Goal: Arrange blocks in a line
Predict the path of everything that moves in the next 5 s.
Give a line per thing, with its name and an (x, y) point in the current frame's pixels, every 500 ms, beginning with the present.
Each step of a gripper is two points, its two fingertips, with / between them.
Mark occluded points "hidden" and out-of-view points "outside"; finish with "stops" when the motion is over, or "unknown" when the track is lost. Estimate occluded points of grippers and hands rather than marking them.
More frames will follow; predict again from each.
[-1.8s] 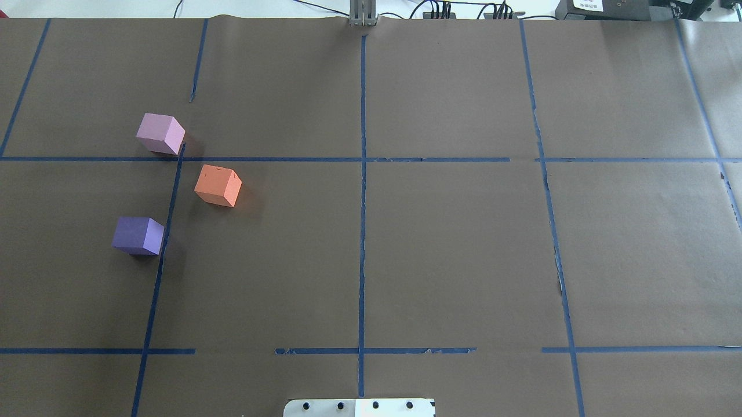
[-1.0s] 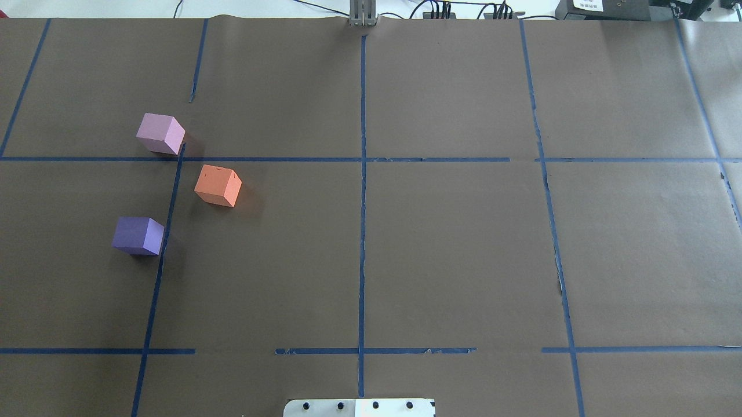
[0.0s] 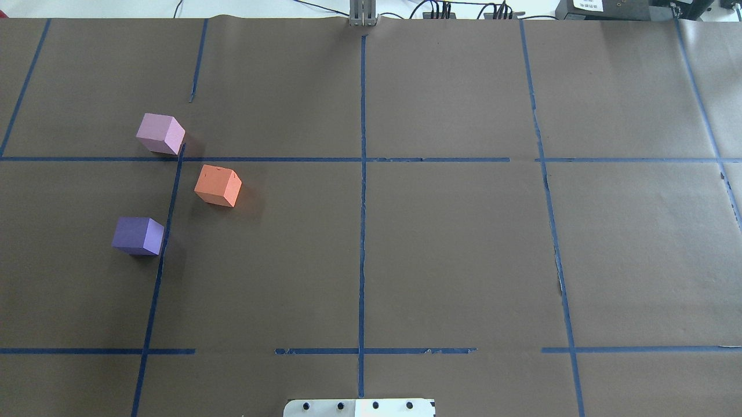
robot's left gripper: outside outside outside/(26, 127) (107, 137)/(148, 149) (161, 159)/(199, 171) (178, 165)/(216, 176) (184, 167)/(222, 178) (190, 174)/(229, 182) (191, 178)/(230, 185) (193, 182)/(233, 189) (200, 187)/(236, 194)

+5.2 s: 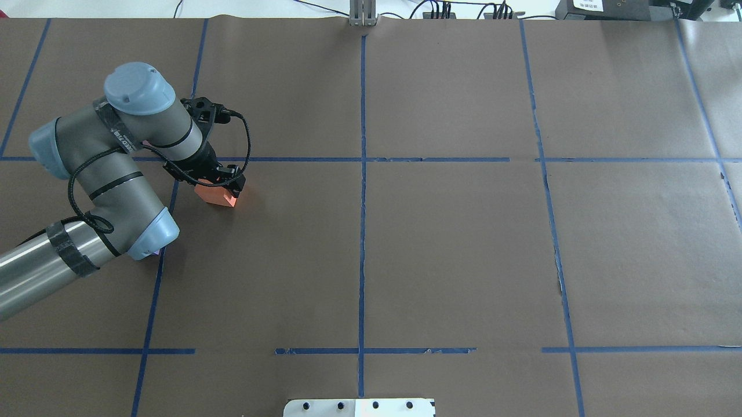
orange block: (218, 185) (211, 168) (179, 168) (143, 170) (134, 172) (140, 173) (145, 175) (149, 179) stops
robot's left gripper: (202, 188)/(235, 195) (203, 178)/(227, 182) (153, 156)/(180, 161) (115, 173)/(141, 178) (124, 175)/(149, 179) (129, 175)/(154, 180) (132, 180)/(157, 183) (136, 183)/(161, 186) (137, 184)/(162, 187) (130, 183)/(165, 186) (126, 179)/(165, 183)

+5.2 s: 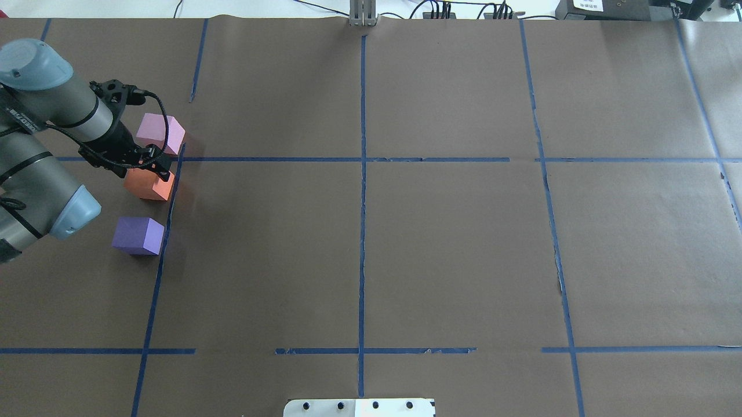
robot's left gripper: (125, 174)/(165, 178) (116, 160)/(157, 163) (78, 143)/(123, 144) outside/(50, 137) outside outside outside outside outside stops

